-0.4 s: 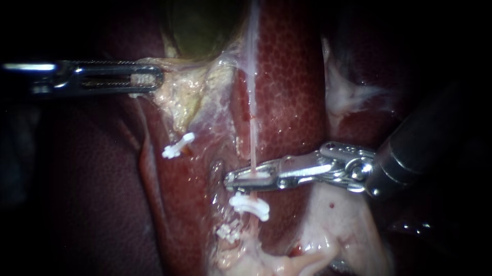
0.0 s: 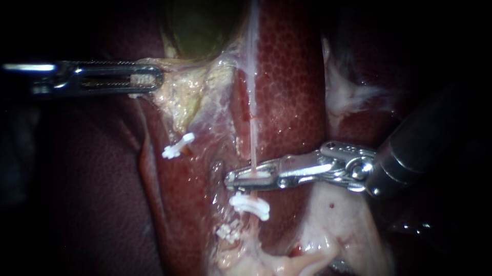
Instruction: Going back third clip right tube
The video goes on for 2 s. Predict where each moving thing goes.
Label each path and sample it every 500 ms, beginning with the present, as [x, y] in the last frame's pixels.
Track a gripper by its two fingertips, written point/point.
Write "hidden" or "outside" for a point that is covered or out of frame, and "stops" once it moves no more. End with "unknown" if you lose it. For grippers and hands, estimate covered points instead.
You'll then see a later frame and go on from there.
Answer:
white surgical clip: [178, 146] [178, 146] [178, 146] [178, 146] [200, 153]
left gripper: [164, 79]/[161, 77] [163, 80]/[161, 77] [163, 80]/[160, 77] [162, 80]/[160, 77] [181, 95]/[179, 92]
right gripper: [226, 178]/[227, 186] [230, 168]/[230, 203] [258, 153]/[259, 193] [286, 137]/[288, 182] [294, 131]/[298, 178]

